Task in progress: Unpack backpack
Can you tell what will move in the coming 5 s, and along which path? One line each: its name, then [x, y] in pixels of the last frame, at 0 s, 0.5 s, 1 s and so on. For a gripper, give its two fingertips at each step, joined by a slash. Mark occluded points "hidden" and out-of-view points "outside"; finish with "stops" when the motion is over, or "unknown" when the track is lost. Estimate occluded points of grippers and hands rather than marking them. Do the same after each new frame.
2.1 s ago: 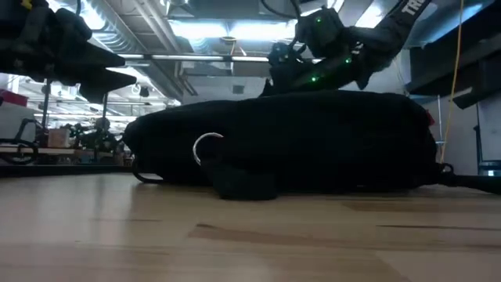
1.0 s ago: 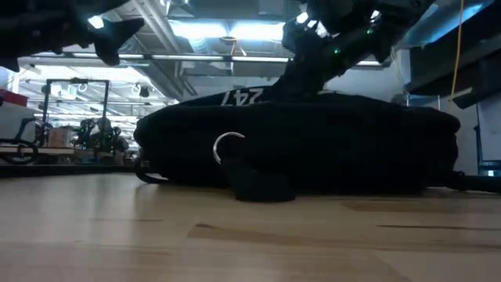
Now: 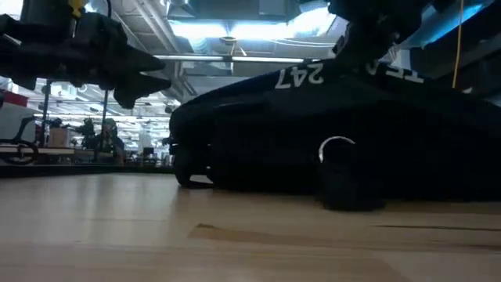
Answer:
black backpack: [350, 136] [350, 136] [351, 136] [351, 136] [351, 136] [351, 136] [352, 137] [355, 139] [362, 143] [361, 147] [357, 147]
left gripper: [165, 65]/[171, 84] [164, 108]/[166, 119] [164, 142]/[162, 147] [168, 141]/[167, 145] [172, 145]/[170, 150] [177, 149]/[174, 155] [180, 143]/[177, 149] [181, 133]/[180, 139] [182, 107]/[181, 113] [183, 81]/[182, 87] [184, 71]/[183, 78]
right gripper: [333, 67]/[341, 71] [333, 68]/[342, 72] [333, 68]/[342, 72] [333, 66]/[341, 70] [331, 65]/[339, 69] [331, 68]/[339, 72] [333, 72]/[341, 76] [335, 77]/[344, 80] [344, 82]/[360, 92] [329, 89]/[350, 98] [283, 55]/[287, 67]

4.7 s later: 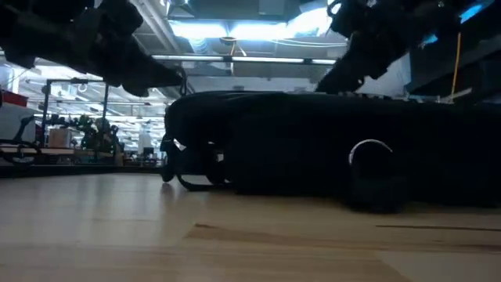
black backpack: [357, 147] [357, 147] [357, 147] [357, 147] [357, 147] [357, 147] [357, 147] [360, 148] [363, 148] [367, 148] [370, 148]
left gripper: [183, 78]/[182, 84] [185, 67]/[183, 74] [185, 65]/[183, 72] [185, 62]/[183, 70] [185, 64]/[184, 72] [173, 64]/[180, 80] [170, 96]/[170, 105] [175, 108]/[172, 115] [181, 112]/[177, 120] [187, 113]/[182, 121] [188, 111]/[183, 119]
right gripper: [315, 92]/[333, 95] [261, 30]/[257, 49] [219, 50]/[217, 64] [177, 70]/[177, 79] [171, 78]/[173, 85] [172, 82]/[174, 87] [173, 84]/[176, 90] [175, 86]/[177, 91] [176, 87]/[179, 92] [192, 84]/[195, 89] [239, 87]/[244, 92]

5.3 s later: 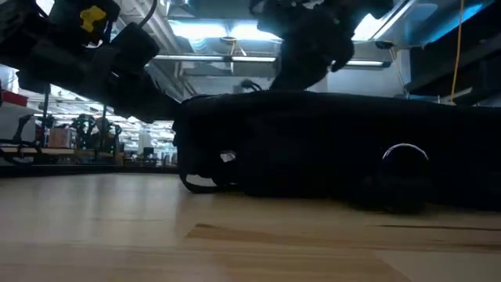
black backpack: [371, 148] [343, 148] [316, 148] [295, 148] [287, 149] stops
left gripper: [188, 110]/[183, 119] [157, 115]/[151, 123] [126, 119]/[119, 126] [104, 122]/[96, 128] [93, 121]/[86, 128] [93, 121]/[86, 128] [93, 121]/[86, 128] [93, 121]/[86, 128] [104, 103]/[99, 112] [122, 71]/[120, 85] [140, 40]/[141, 58]
right gripper: [268, 92]/[275, 96] [292, 96]/[300, 99] [316, 101]/[325, 103] [347, 105]/[356, 107] [387, 108]/[396, 110] [429, 115]/[437, 118] [456, 120]/[464, 122] [475, 124]/[483, 126] [483, 126]/[491, 128] stops

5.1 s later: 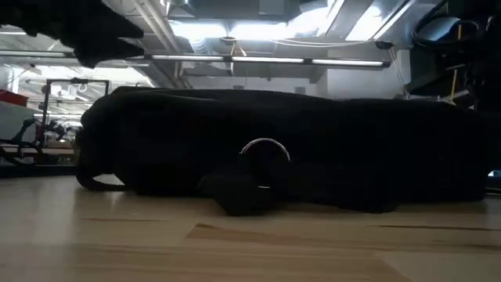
black backpack: [290, 149] [290, 149] [290, 149] [290, 149] [289, 148] [288, 146] [287, 143] [285, 139] [276, 128] [246, 130] [230, 142]
left gripper: [144, 34]/[145, 52] [192, 62]/[191, 74] [224, 85]/[219, 91] [220, 97]/[205, 101] [208, 102]/[189, 105] [207, 101]/[193, 104] [206, 100]/[196, 103] [206, 99]/[196, 103] [204, 93]/[194, 97] [205, 94]/[195, 97] [208, 99]/[198, 102]
right gripper: [485, 127]/[492, 129] [480, 126]/[487, 128] [476, 125]/[484, 127] [475, 124]/[483, 127] [455, 113]/[463, 116] [408, 86]/[413, 91] [369, 60]/[373, 66] [360, 37]/[364, 43] outside [336, 37]/[344, 44] [380, 64]/[390, 76]

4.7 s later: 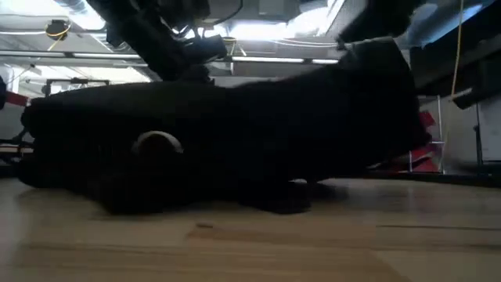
black backpack: [230, 136] [229, 144] [229, 144] [231, 145] [235, 141] [238, 140] [241, 141] [262, 141] stops
left gripper: [206, 96]/[196, 99] [209, 100]/[199, 104] [209, 101]/[199, 104] [209, 101]/[199, 104] [206, 99]/[195, 102] [199, 94]/[171, 95] [193, 92]/[147, 90] [197, 100]/[169, 96] [197, 103]/[181, 102] stops
right gripper: [336, 37]/[344, 44] [382, 74]/[393, 87] [314, 78]/[330, 90] [293, 97]/[311, 104] [307, 96]/[323, 100] [322, 89]/[335, 93] [331, 92]/[344, 95] [333, 92]/[346, 95] [330, 89]/[343, 92] [328, 76]/[341, 81] [325, 87]/[340, 92]

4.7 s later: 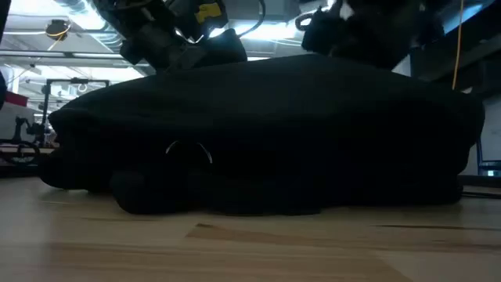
black backpack: [265, 138] [264, 144] [264, 147] [264, 148] [264, 148] [263, 149] [262, 149] [262, 149] [254, 148] [238, 144] [226, 140]
left gripper: [198, 102]/[184, 102] [198, 102]/[184, 102] [198, 102]/[184, 102] [198, 102]/[184, 102] [198, 102]/[184, 102] [198, 102]/[184, 102] [198, 103]/[184, 103] [198, 103]/[184, 103] [195, 97]/[181, 97] [197, 81]/[184, 80] [216, 59]/[205, 58]
right gripper: [327, 70]/[341, 76] [323, 98]/[340, 103] [322, 115]/[341, 120] [324, 116]/[345, 121] [327, 118]/[350, 122] [323, 123]/[343, 127] [319, 126]/[337, 130] [320, 136]/[338, 140] [320, 130]/[336, 133] [310, 105]/[322, 110] [281, 73]/[292, 79]

